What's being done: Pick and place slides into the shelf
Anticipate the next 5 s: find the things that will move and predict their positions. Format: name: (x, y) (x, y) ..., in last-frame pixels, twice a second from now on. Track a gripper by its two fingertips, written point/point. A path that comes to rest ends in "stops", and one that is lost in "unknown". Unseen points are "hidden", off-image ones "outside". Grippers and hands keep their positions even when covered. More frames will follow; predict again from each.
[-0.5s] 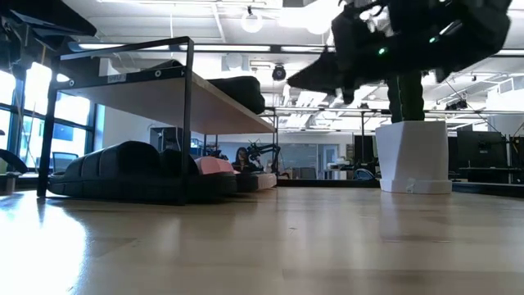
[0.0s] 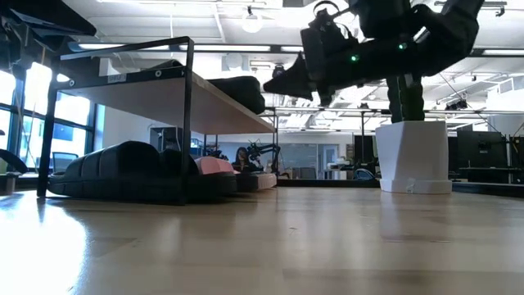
robot's left gripper: (94, 16)/(93, 15) (93, 16)/(93, 15) (93, 16)/(93, 16) outside outside outside outside outside outside outside outside
robot's right gripper: (264, 89)/(264, 89) (249, 94)/(249, 94) (252, 100)/(252, 100) (269, 44)/(269, 44) outside outside outside outside outside outside outside

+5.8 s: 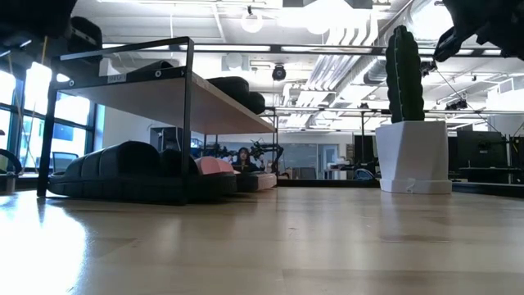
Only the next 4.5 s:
robot's right gripper: outside (422, 40)/(422, 40) (421, 47)/(421, 47) stops

